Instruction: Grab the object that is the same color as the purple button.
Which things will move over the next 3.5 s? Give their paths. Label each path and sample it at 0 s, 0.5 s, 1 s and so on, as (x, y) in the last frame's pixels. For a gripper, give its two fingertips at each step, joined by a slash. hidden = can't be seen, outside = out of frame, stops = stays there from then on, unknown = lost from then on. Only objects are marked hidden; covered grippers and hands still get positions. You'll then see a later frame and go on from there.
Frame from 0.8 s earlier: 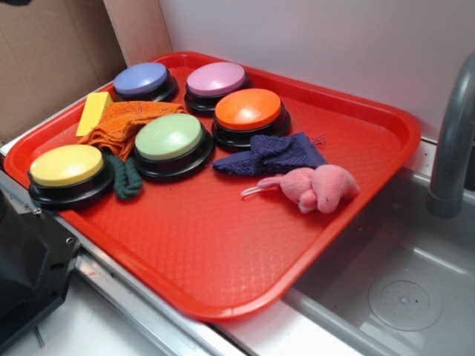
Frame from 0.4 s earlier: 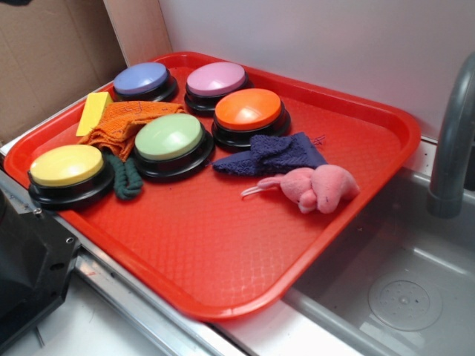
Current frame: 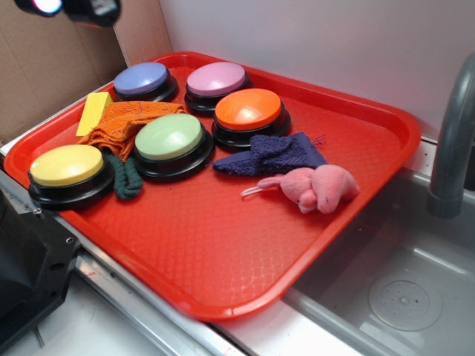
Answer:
dark purple cloth: (273, 156) (273, 156) (274, 157) (275, 157) (278, 156) (271, 153) (243, 134) (214, 114)
robot's right gripper: (63, 20)/(107, 26) (173, 80)/(236, 73) (244, 138)/(306, 127) (269, 160)/(328, 148) (279, 160)/(321, 153) (277, 154)/(302, 151) (268, 134)/(285, 134) (212, 72)/(228, 74)

